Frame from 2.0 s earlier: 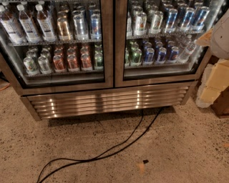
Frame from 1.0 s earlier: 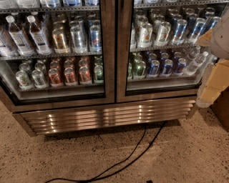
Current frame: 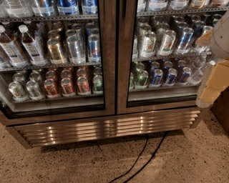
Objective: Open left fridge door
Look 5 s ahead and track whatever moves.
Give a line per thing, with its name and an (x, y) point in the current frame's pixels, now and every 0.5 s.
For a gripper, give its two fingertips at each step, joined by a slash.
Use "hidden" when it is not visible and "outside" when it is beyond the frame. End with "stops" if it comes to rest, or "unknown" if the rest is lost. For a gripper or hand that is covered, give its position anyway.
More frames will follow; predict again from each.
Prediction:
gripper: (196, 42)/(201, 105) (185, 45)/(192, 102) (164, 51)/(177, 103) (149, 52)/(166, 101) (146, 51)/(164, 100) (135, 49)/(162, 95) (127, 44)/(158, 90) (124, 42)/(153, 86) (126, 44)/(151, 86) (128, 43)/(152, 86) (122, 26)/(149, 74)

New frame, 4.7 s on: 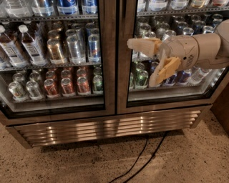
gripper: (128, 43)/(152, 85) (119, 17)/(148, 69) (113, 6)/(144, 61) (110, 6)/(140, 60) (112, 15)/(139, 65) (111, 12)/(138, 64) (113, 21)/(138, 70) (116, 37)/(137, 80) (119, 53)/(137, 90) (116, 43)/(136, 83) (113, 33)/(134, 76)

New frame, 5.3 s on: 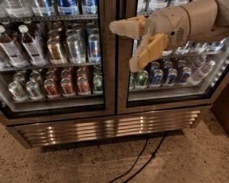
steel-framed glass fridge door: (58, 60) (58, 60) (58, 60) (58, 60) (58, 60) (71, 60) (69, 63) (63, 66) (56, 68) (52, 69) (52, 69)
gripper: (111, 27)/(133, 71) (106, 27)/(133, 70) (105, 27)/(134, 69) (111, 28)/(130, 69) (114, 29)/(126, 69) (114, 29)/(126, 69) (114, 30)/(127, 69) (112, 28)/(123, 65) (110, 26)/(119, 61) (107, 24)/(115, 57) (103, 20)/(109, 53)

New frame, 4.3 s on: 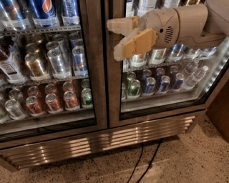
steel-framed glass fridge door: (52, 69) (52, 69) (52, 69) (55, 69) (58, 69) (58, 69) (57, 69) (57, 68) (57, 65) (57, 61) (51, 60)
gripper: (108, 25)/(117, 59) (104, 21)/(111, 54) (100, 18)/(105, 50) (95, 15)/(102, 47) (93, 16)/(103, 48) (92, 15)/(90, 37) (89, 17)/(84, 31) (85, 19)/(83, 26) (83, 18)/(84, 24) (82, 18)/(84, 25) (82, 20)/(83, 25)

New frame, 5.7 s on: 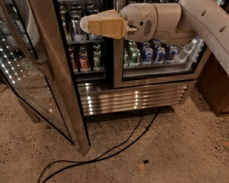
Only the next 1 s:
steel-framed glass fridge door: (39, 64) (29, 88) (20, 130)

